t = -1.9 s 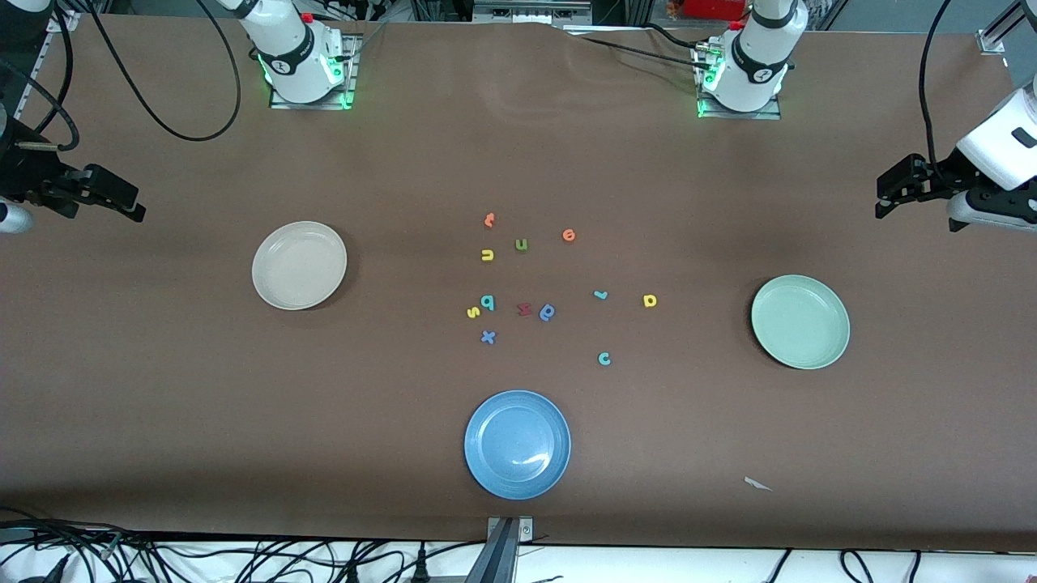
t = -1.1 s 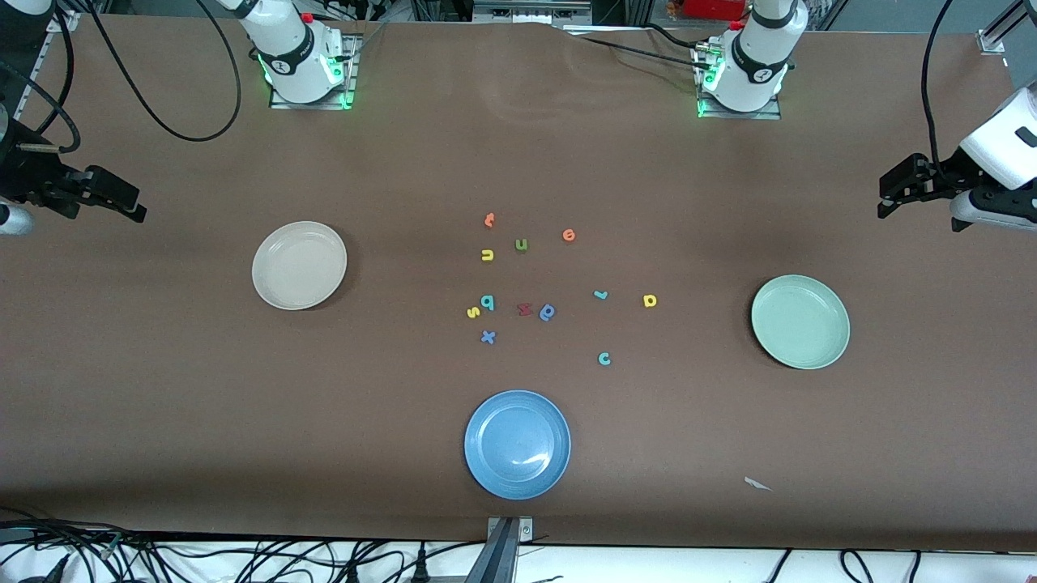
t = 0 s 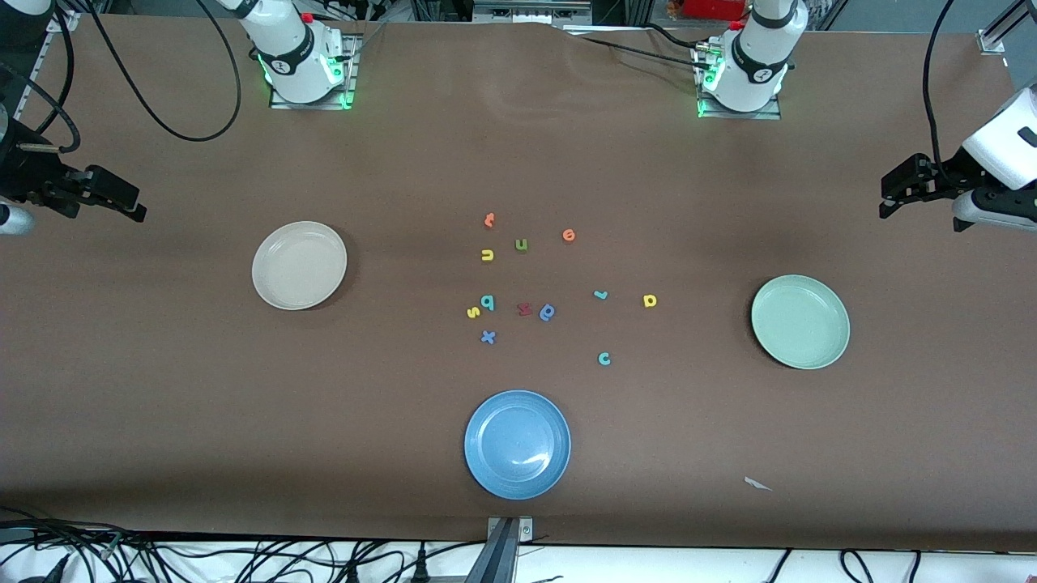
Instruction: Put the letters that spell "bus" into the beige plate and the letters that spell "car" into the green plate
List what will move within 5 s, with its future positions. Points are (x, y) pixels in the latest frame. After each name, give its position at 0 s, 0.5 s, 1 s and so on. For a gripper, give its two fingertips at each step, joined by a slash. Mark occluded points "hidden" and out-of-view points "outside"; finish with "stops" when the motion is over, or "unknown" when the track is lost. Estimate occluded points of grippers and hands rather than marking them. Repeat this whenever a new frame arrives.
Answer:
robot's left gripper: (883, 212)/(951, 224) (883, 212)/(951, 224) (883, 212)/(951, 224) (883, 212)/(951, 224) (883, 212)/(951, 224) (883, 212)/(951, 224) (883, 212)/(951, 224) (883, 212)/(951, 224) (883, 212)/(951, 224) (877, 216)/(944, 228) (788, 267)/(846, 279)
robot's right gripper: (81, 212)/(142, 216) (85, 209)/(145, 213) (91, 209)/(150, 213) (96, 213)/(155, 216) (104, 217)/(162, 220) (106, 215)/(164, 218) (107, 217)/(165, 220) (108, 216)/(166, 219) (112, 216)/(170, 219) (223, 242)/(277, 249) (345, 268)/(389, 287)

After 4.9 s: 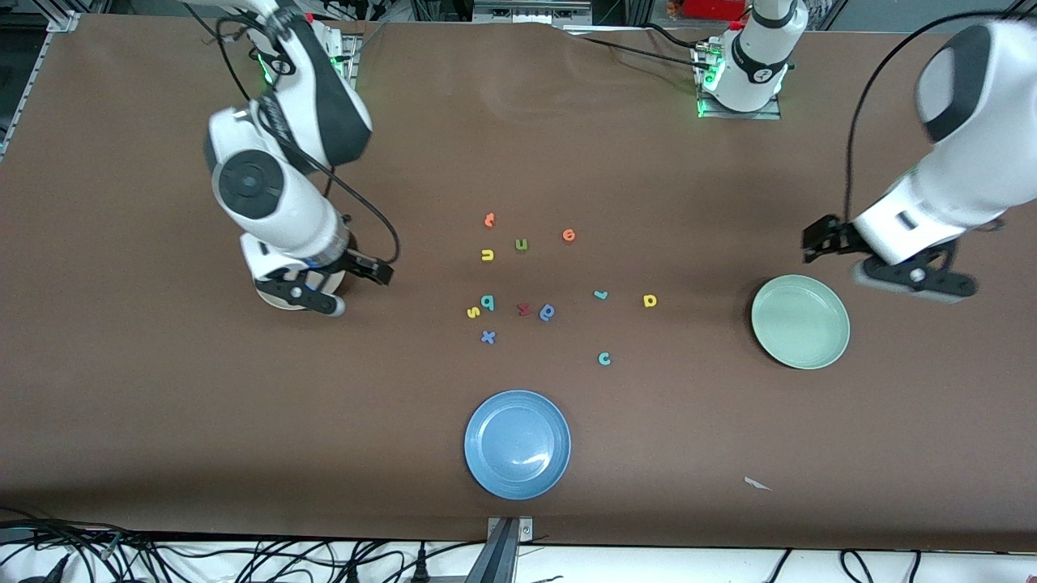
yellow letter s: (473, 311) (473, 311) hidden hidden hidden hidden hidden hidden hidden hidden (321, 259)
robot's left gripper: (804, 259)/(864, 271) (692, 305)/(741, 312) (634, 294)/(677, 298) (628, 291)/(668, 294) (630, 294)/(664, 295) (631, 298)/(659, 299) (641, 300)/(654, 300) (651, 300)/(664, 300) (743, 324)/(757, 327) (793, 325)/(810, 330) (735, 320)/(780, 332)
robot's right gripper: (335, 264)/(380, 281) (408, 282)/(437, 310) (451, 300)/(470, 327) (458, 306)/(476, 331) (466, 303)/(482, 325) (468, 313)/(473, 320) (386, 303)/(394, 310) (318, 268)/(328, 272) (310, 255)/(332, 265) (361, 266)/(401, 280) (437, 297)/(478, 299)

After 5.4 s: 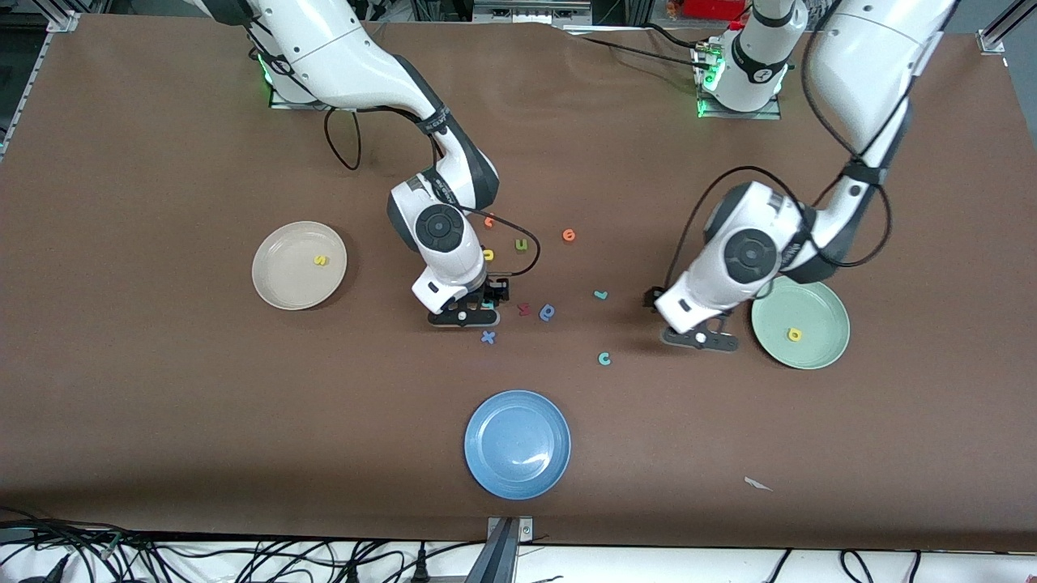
teal letter r: (601, 293) (601, 293) hidden hidden hidden hidden hidden hidden hidden hidden (809, 348)
robot's left gripper: (653, 308)/(697, 314) (592, 301)/(633, 302) (578, 294)/(614, 294) (580, 292)/(611, 292) (585, 292)/(608, 292) (588, 292)/(605, 292) (591, 292)/(604, 292) (621, 305)/(635, 306) (729, 328)/(743, 331) (792, 325)/(816, 334) (721, 337)/(767, 345)
robot's right gripper: (461, 303)/(495, 302) (473, 303)/(493, 302) (466, 309)/(478, 309) (364, 296)/(378, 297) (275, 270)/(288, 270) (274, 272)/(298, 273) (317, 267)/(356, 265) (396, 247)/(432, 252) (456, 242)/(487, 250) (473, 248)/(496, 254) (478, 254)/(498, 259)

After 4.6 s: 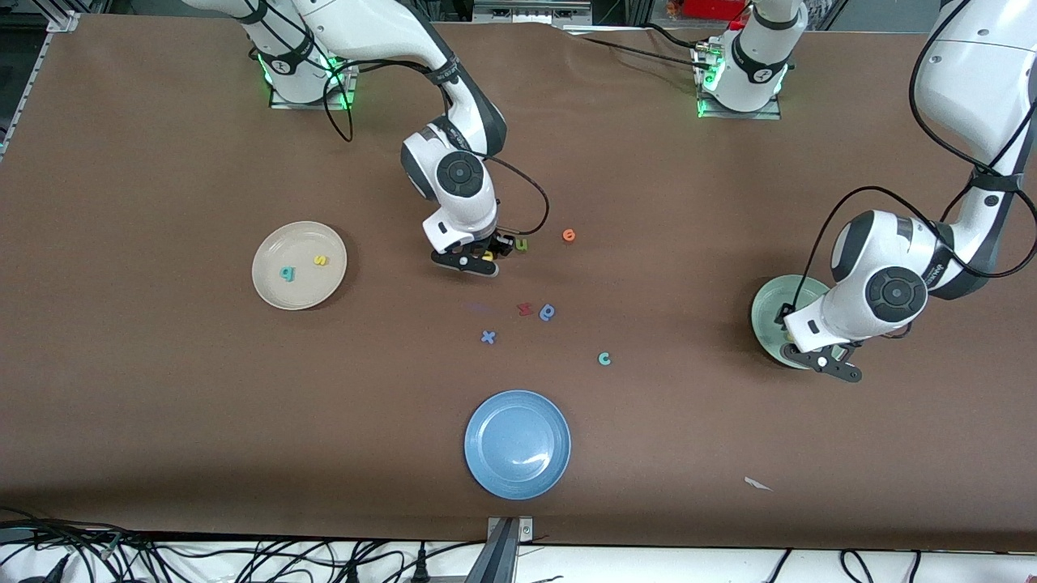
yellow letter u: (488, 254) hidden hidden hidden hidden hidden hidden hidden (296, 249) stops
robot's left gripper: (785, 326)/(818, 338) (686, 338)/(732, 343) (610, 348)/(653, 345) (591, 361)/(632, 354) (592, 361)/(624, 355) (591, 360)/(615, 355) (597, 360)/(608, 358) (629, 362)/(640, 360) (716, 357)/(728, 357) (768, 337)/(781, 337) (800, 329)/(812, 331)
robot's right gripper: (472, 250)/(494, 255) (479, 254)/(499, 259) (478, 261)/(489, 264) (382, 275)/(394, 279) (285, 256)/(298, 259) (280, 245)/(306, 249) (254, 255)/(306, 261) (211, 261)/(270, 269) (183, 241)/(243, 248) (126, 207)/(188, 209) (112, 198)/(169, 202)

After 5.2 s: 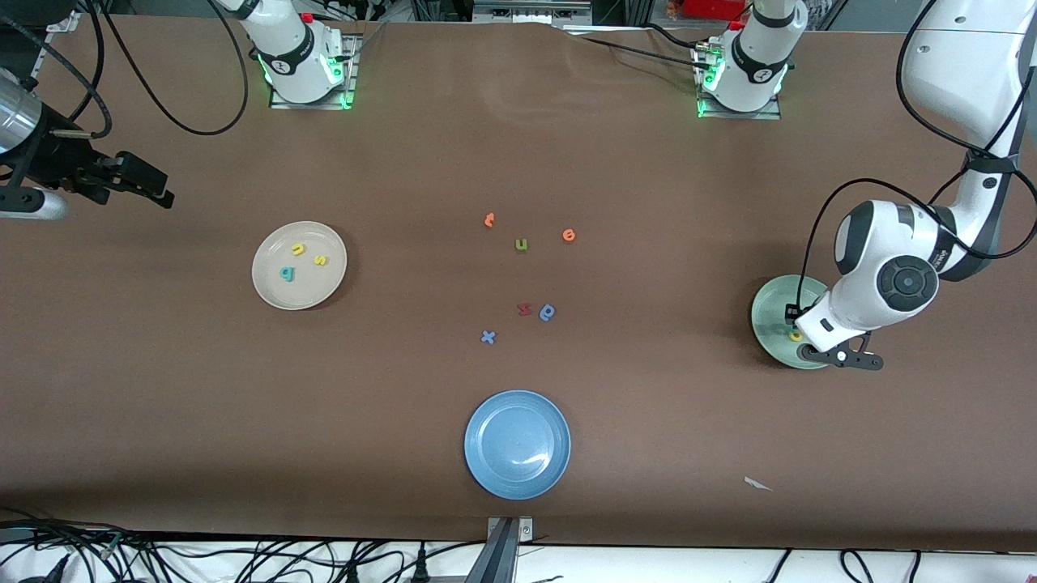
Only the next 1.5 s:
robot's left gripper: (795, 324)/(817, 327) (785, 324)/(834, 332) (815, 269)/(873, 274) (862, 225)/(926, 233)

